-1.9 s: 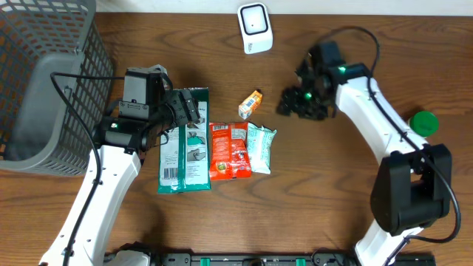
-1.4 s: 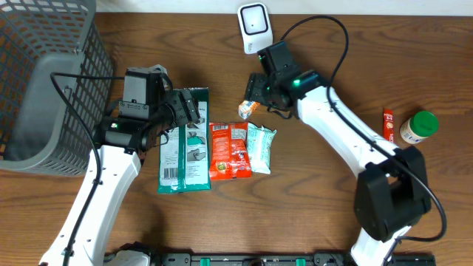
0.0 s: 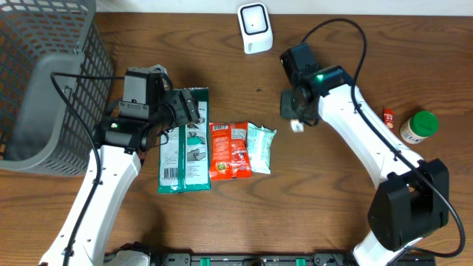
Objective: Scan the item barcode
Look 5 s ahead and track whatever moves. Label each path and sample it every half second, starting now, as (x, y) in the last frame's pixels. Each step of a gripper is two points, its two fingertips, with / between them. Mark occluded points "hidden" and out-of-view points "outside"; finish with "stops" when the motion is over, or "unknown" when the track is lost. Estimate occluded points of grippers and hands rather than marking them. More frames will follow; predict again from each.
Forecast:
small orange and white pack: (296, 117) (296, 136) (296, 140) (296, 140) (296, 140) (296, 140) (294, 140) (290, 141) (287, 141) (288, 143) (297, 145)
robot's right gripper: (293, 112)/(298, 112) (291, 136)/(296, 135) (286, 143)/(305, 141) (316, 113)/(351, 119) (326, 124)/(359, 132) (337, 133)/(338, 133) (307, 137)/(307, 137) (287, 135)/(291, 135) (292, 136)/(303, 139) (288, 143)/(297, 146) (289, 145)/(289, 145)

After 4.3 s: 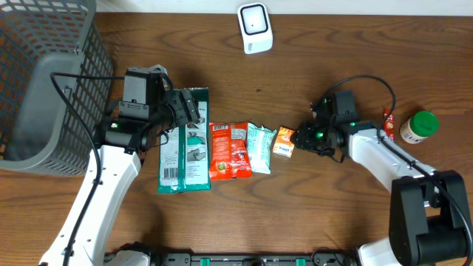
small orange and white pack: (285, 142) (293, 144) (302, 147) hidden hidden hidden hidden hidden (319, 141) stops
robot's right gripper: (291, 140)/(301, 143) (288, 145)/(289, 145) (308, 148)/(308, 148) (334, 148)/(334, 148) (329, 138)/(329, 138) (325, 136)/(325, 136) (327, 138)/(327, 138) (324, 143)/(329, 141) (306, 135)/(317, 131) (303, 135)/(315, 131) (300, 131)/(315, 127)

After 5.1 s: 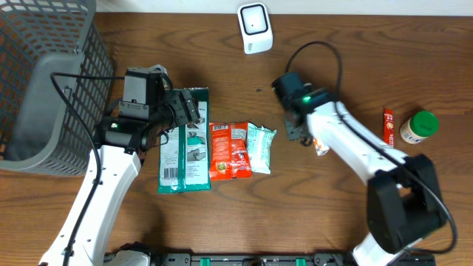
small orange and white pack: (319, 141) (319, 141) (319, 141) (319, 141) (319, 141) (319, 141) (321, 138) (322, 136) (322, 110) (315, 58) (299, 28)
robot's right gripper: (299, 129)/(320, 125) (312, 128)/(337, 128) (312, 139)/(330, 138) (314, 139)/(328, 139) (317, 143)/(323, 143) (311, 138)/(325, 138) (315, 139)/(322, 139) (320, 139)/(321, 139) (329, 119)/(331, 119) (331, 58)/(333, 58) (275, 14)/(276, 14)

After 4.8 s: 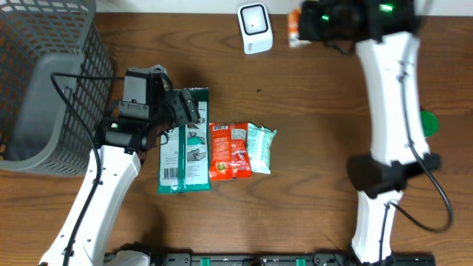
small orange and white pack: (299, 28) hidden hidden hidden (262, 33) (306, 38) (355, 71) (373, 113) (375, 131) (374, 134) (373, 135)
robot's right gripper: (295, 23)/(297, 23) (264, 11)/(266, 11) (260, 19)/(262, 19) (260, 21)/(261, 22) (259, 28)/(261, 29) (307, 32)/(309, 32) (358, 64)/(360, 64) (380, 112)/(381, 112) (377, 132)/(383, 131) (363, 136)/(384, 134) (352, 137)/(371, 136)

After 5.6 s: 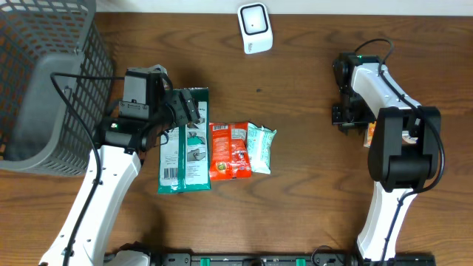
small orange and white pack: (373, 135) (378, 137) stops
mint green wipes packet: (260, 149) (260, 149) (260, 149) (260, 149) (260, 149) (260, 149) (260, 149) (259, 148) (268, 144) (283, 139) (291, 136)
robot's right gripper: (349, 133)/(357, 133) (356, 142)/(365, 142) (364, 149)/(373, 150) (345, 140)/(357, 142) (292, 129)/(307, 133) (277, 131)/(292, 135) (258, 136)/(276, 137) (260, 143)/(275, 144) (266, 140)/(268, 140) (296, 122)/(308, 125) (301, 113)/(333, 119)

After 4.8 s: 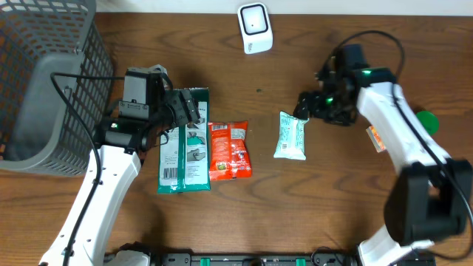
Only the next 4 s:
robot's left gripper: (167, 109)/(197, 100) (167, 109)/(197, 100) (167, 108)/(197, 99) (198, 117)/(213, 114) (270, 137)/(271, 137) (279, 140)/(280, 141) (280, 142)/(281, 143) (280, 147)/(281, 147) (278, 143)/(280, 144)
robot's right gripper: (295, 114)/(325, 119) (300, 115)/(332, 121) (296, 119)/(321, 123) (296, 118)/(319, 122) (296, 120)/(318, 124) (295, 128)/(312, 133) (295, 130)/(311, 134) (294, 131)/(310, 135) (289, 130)/(306, 132)

